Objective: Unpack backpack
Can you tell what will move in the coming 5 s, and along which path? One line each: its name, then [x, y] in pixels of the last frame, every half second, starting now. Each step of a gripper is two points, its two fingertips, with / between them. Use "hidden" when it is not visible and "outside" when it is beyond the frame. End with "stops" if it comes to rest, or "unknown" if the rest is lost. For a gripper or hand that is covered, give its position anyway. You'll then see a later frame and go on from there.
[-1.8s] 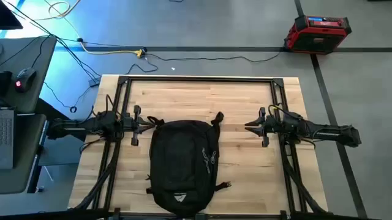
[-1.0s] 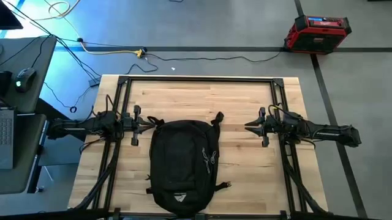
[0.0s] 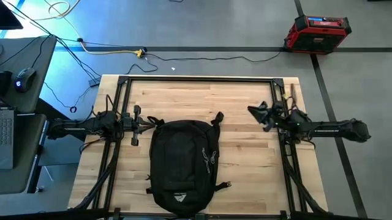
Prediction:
black backpack: [184, 166] [184, 166] [184, 166] [184, 166] [184, 166] [184, 166] [184, 166] [184, 166] [186, 167] [186, 167] [181, 158]
robot's right gripper: [246, 109]/[246, 108] [238, 112]/[238, 110] [235, 107]/[235, 105] [230, 105]/[230, 102] [225, 117]/[225, 114] [213, 163]/[212, 160] [205, 184]/[202, 177] [203, 188]/[200, 183] [210, 193]/[204, 184] [212, 196]/[205, 189] [197, 185]/[195, 181]

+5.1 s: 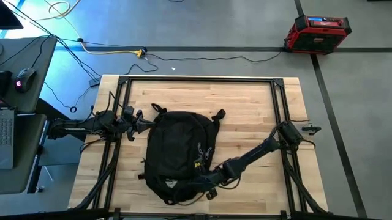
black backpack: [180, 156] [183, 151] [185, 147] [189, 142] [197, 136] [204, 132] [209, 131] [203, 126] stops
robot's left gripper: [155, 125]/[155, 125] [153, 128]/[153, 128] [147, 132]/[147, 132] [150, 147]/[150, 147] [185, 152]/[183, 162] [193, 150]/[192, 160] [188, 152]/[188, 152] [182, 149]/[182, 149] stops
robot's right gripper: [194, 180]/[194, 179] [189, 169]/[189, 168] [190, 152]/[190, 152] [195, 141]/[195, 141] [203, 146]/[203, 146] [204, 150]/[204, 150] [204, 155]/[204, 153] [220, 160]/[221, 151] [231, 146]/[233, 140] [222, 141]/[225, 135] [220, 143]/[222, 139]

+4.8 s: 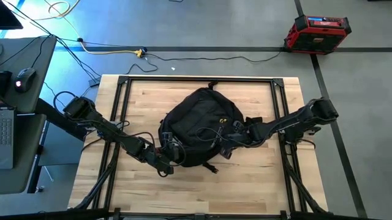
black backpack: [202, 126] [202, 126] [203, 125] [204, 127] [202, 135] [198, 142] [197, 143] [197, 143] [198, 142] [196, 140] [190, 142]
robot's left gripper: [183, 151]/[183, 151] [183, 150]/[183, 150] [184, 147]/[184, 147] [194, 156]/[194, 156] [204, 171]/[204, 171] [195, 174]/[193, 181] [205, 148]/[203, 154] [219, 147]/[213, 154] [224, 150]/[217, 156] [218, 131]/[218, 131] [214, 141]/[214, 141]
robot's right gripper: [220, 143]/[223, 137] [216, 143]/[216, 143] [208, 143]/[208, 143] [212, 138]/[212, 138] [209, 136]/[209, 136] [222, 150]/[222, 150] [224, 152]/[224, 152] [227, 161]/[227, 161] [227, 162]/[227, 162] [226, 166]/[226, 166] [227, 151]/[228, 149]

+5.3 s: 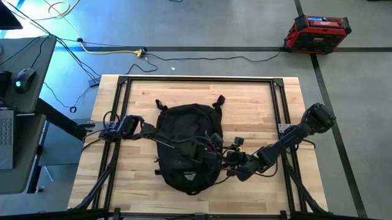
black backpack: [189, 147] [189, 149] [188, 149] [187, 151] [187, 149] [186, 146] [183, 141] [180, 135] [176, 129] stops
robot's left gripper: [213, 146]/[213, 146] [213, 148]/[213, 148] [212, 148]/[212, 148] [212, 149]/[212, 149] [212, 146]/[212, 146] [210, 141]/[210, 141] [203, 121]/[203, 121] [192, 107]/[192, 107] [187, 106]/[187, 111] [204, 131]/[205, 139] [208, 134]/[209, 142]
robot's right gripper: [219, 154]/[221, 147] [220, 146]/[222, 140] [216, 149]/[217, 144] [214, 153]/[214, 147] [216, 150]/[216, 150] [220, 160]/[220, 160] [216, 176]/[216, 176] [213, 170]/[213, 170] [215, 162]/[215, 162] stops

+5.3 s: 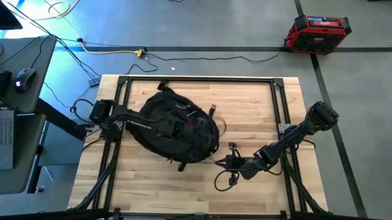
black backpack: [175, 126] [175, 127] [175, 127] [177, 129] [179, 130] [180, 132] [180, 132] [180, 132] [182, 130] [188, 128] [191, 130]
robot's left gripper: [210, 137]/[208, 145] [210, 144]/[205, 147] [212, 148]/[209, 150] [217, 136]/[217, 136] [219, 115]/[219, 115] [206, 138]/[206, 138] [205, 157]/[204, 162] [204, 161]/[203, 167] [206, 159]/[206, 159] [221, 144]/[221, 144] [227, 129]/[227, 129]
robot's right gripper: [215, 163]/[215, 163] [215, 162]/[215, 162] [215, 162]/[215, 162] [215, 162]/[215, 162] [207, 170]/[207, 170] [209, 172]/[209, 172] [208, 171]/[208, 171] [210, 171]/[210, 171] [210, 170]/[210, 170] [206, 169]/[206, 169] [195, 175]/[195, 175]

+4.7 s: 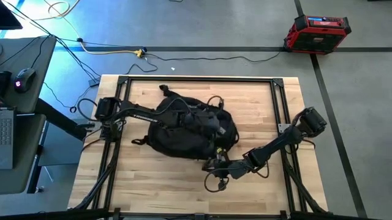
black backpack: [192, 128] [191, 131] [191, 135] [187, 137] [183, 139] [181, 136] [177, 133] [172, 131] [171, 130] [175, 130] [173, 127]
robot's left gripper: [225, 136]/[225, 136] [226, 126]/[226, 126] [214, 135]/[214, 135] [201, 147]/[201, 147] [197, 144]/[197, 144] [195, 146]/[195, 146] [193, 144]/[193, 144] [193, 143]/[193, 143] [191, 144]/[191, 144] [188, 150]/[189, 154] [188, 142]/[190, 151]
robot's right gripper: [202, 171]/[202, 171] [192, 176]/[192, 176] [199, 185]/[197, 178] [215, 165]/[217, 157] [207, 171]/[206, 163] [203, 159]/[200, 149] [201, 157]/[195, 146] [198, 152]/[192, 142] [198, 157]/[194, 147] [197, 153]/[195, 142] [199, 152]/[197, 141]

